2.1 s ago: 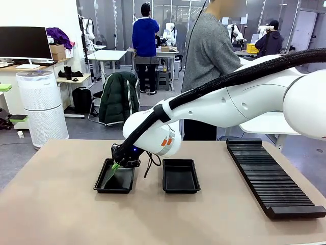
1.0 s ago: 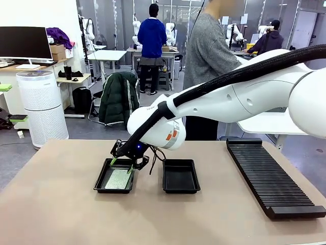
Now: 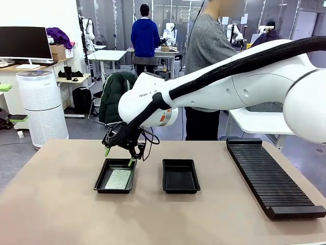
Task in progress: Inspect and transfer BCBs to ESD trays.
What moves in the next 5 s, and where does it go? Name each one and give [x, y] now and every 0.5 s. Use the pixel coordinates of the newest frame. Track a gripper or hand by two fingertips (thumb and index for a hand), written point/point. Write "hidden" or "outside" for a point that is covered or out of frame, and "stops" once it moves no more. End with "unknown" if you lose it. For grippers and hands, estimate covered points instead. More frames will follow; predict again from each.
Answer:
robot's left gripper: [11, 90]/[27, 117] [11, 90]/[27, 117] [11, 90]/[27, 117] [11, 90]/[27, 117] [29, 87]/[37, 113] [75, 88]/[69, 110] [110, 116]/[94, 131] [114, 137]/[93, 145] [108, 146]/[86, 151] [107, 154]/[85, 155] [111, 158]/[89, 158]
robot's right gripper: [128, 164]/[107, 155] [128, 164]/[107, 155] [128, 165]/[107, 155] [128, 165]/[107, 155] [132, 158]/[111, 148] [154, 150]/[134, 135] [175, 152]/[156, 135] [178, 152]/[161, 136] stops

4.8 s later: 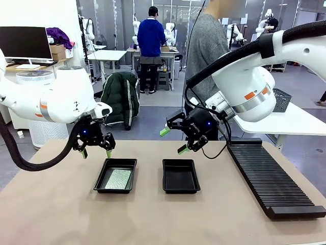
green circuit board: [118, 179] [118, 179] [118, 179] [118, 179] [117, 179] [115, 178] [113, 177] [103, 176] [81, 176] [58, 177] [48, 178]
black plastic tray: [116, 176] [116, 176] [116, 176] [116, 176] [115, 176] [114, 175] [111, 174] [100, 173] [76, 172] [53, 173] [43, 174]
robot's left gripper: [109, 156]/[87, 156] [112, 164]/[91, 165] [113, 171]/[92, 172] [106, 175]/[95, 175] [102, 172]/[101, 172] [101, 170]/[101, 170] [101, 171]/[101, 171] [91, 169]/[90, 169] [65, 166]/[64, 166] [39, 167]/[39, 167] [32, 167]/[32, 167]

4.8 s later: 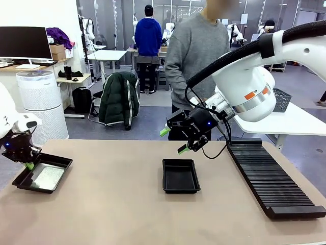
green circuit board: hidden hidden [269, 111] [268, 143] [266, 162] [266, 167] stops
hand on the left: [208, 101]/[207, 106] [180, 110]/[178, 114] [170, 117]/[168, 121] [172, 118]/[169, 122] [172, 117]/[169, 122] [170, 118]/[167, 123] [164, 124]/[161, 129] [157, 133]/[155, 137] [178, 134]/[175, 138] [216, 110]/[214, 114] [255, 86]/[254, 90]
hand on the right: outside [265, 71]/[269, 73] [270, 96]/[274, 100] [267, 134]/[269, 138] [264, 155]/[265, 159] [264, 157]/[271, 162] [266, 128]/[275, 132] outside outside outside outside
robot's left gripper: [32, 167]/[32, 167] [33, 167]/[32, 167] [41, 166]/[23, 165] [42, 165]/[21, 165] [42, 163]/[20, 162] [42, 163]/[20, 162] [42, 163]/[20, 162] [42, 163]/[20, 162] [40, 154]/[17, 154] [39, 141]/[15, 142] [39, 141]/[15, 142]
robot's right gripper: [177, 152]/[161, 135] [177, 152]/[161, 135] [177, 152]/[161, 135] [177, 152]/[161, 135] [177, 152]/[161, 135] [177, 152]/[161, 135] [177, 152]/[161, 135] [177, 152]/[161, 135] [189, 141]/[172, 125] [232, 126]/[212, 111] [276, 121]/[262, 120]

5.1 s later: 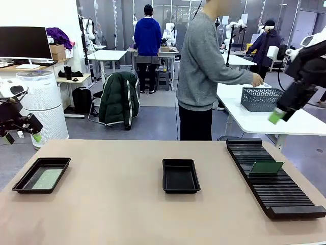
hand on the left: [263, 82]/[261, 85] [263, 89]/[263, 92] [263, 95]/[265, 100] [273, 85]/[275, 89] [271, 71]/[272, 76] [262, 71]/[263, 75] [258, 69]/[260, 72] [251, 74]/[253, 78] [246, 80]/[246, 84] [246, 80]/[246, 83] [247, 78]/[248, 81]
hand on the right: outside outside outside outside [231, 82]/[228, 86] outside outside outside [248, 73]/[260, 63] stops
robot's right gripper: [284, 120]/[273, 122] [308, 120]/[322, 133] [311, 106]/outside [311, 105]/outside [309, 107]/outside [291, 127]/[307, 147] [281, 139]/[292, 160] [278, 144]/[288, 164] [273, 151]/[283, 170] [270, 153]/[279, 171] [270, 159]/[273, 165]

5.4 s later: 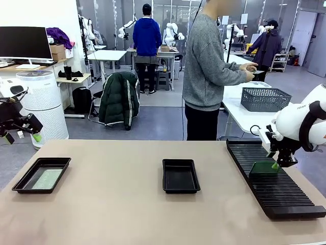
green circuit board: [266, 168] [266, 168] [266, 168] [266, 168] [280, 154] [294, 141] [307, 128] [307, 118] [307, 118] [302, 118] [274, 127]
hand on the left: [253, 74]/[254, 77] [259, 73]/[260, 75] [261, 73]/[262, 76] [261, 73]/[262, 76] [260, 73]/[262, 76] [259, 73]/[262, 76] [257, 73]/[261, 77] [261, 67]/[264, 70] [262, 73]/[265, 75] stops
hand on the right: [251, 70]/[257, 65] [250, 70]/[254, 69] [250, 69]/[253, 70] [249, 70]/[252, 70] [248, 70]/[251, 70] [247, 70]/[251, 70] [246, 69]/[250, 69] [240, 71]/[244, 72] outside outside outside
robot's right gripper: [272, 162]/[273, 164] [272, 163]/[272, 164] [272, 164]/[273, 164] [272, 164]/[272, 164] [278, 155]/[279, 155] [296, 138]/[296, 138] [315, 119]/[316, 120] [316, 110]/[317, 110] [316, 110]/[317, 110] [316, 110]/[316, 110] [286, 116]/[286, 116]

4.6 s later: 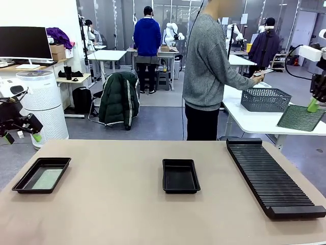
green circuit board: [302, 118] [267, 129] [235, 140] [206, 152] [197, 154] [196, 154] [194, 154] [186, 157] [183, 163] [179, 166] [177, 168]
hand on the left: [261, 74]/[264, 75] [260, 74]/[264, 75] [253, 73]/[256, 75] [241, 70]/[243, 75] [234, 73]/[236, 77] [233, 85]/[235, 89] [234, 86]/[236, 89] [227, 68]/[230, 72] [224, 68]/[227, 71] outside outside
hand on the right: outside outside outside [238, 70]/[242, 69] [247, 82]/[252, 80] outside outside [233, 71]/[238, 69] outside outside outside
robot's right gripper: [312, 110]/[312, 111] [279, 119]/[279, 119] [239, 136]/[239, 136] [213, 148]/[213, 148] [204, 151]/[203, 151] [203, 151]/[202, 151] [200, 151]/[200, 150] [191, 153]/[191, 153] [188, 159]/[188, 158] [185, 164]/[185, 164] [181, 165]/[181, 165]

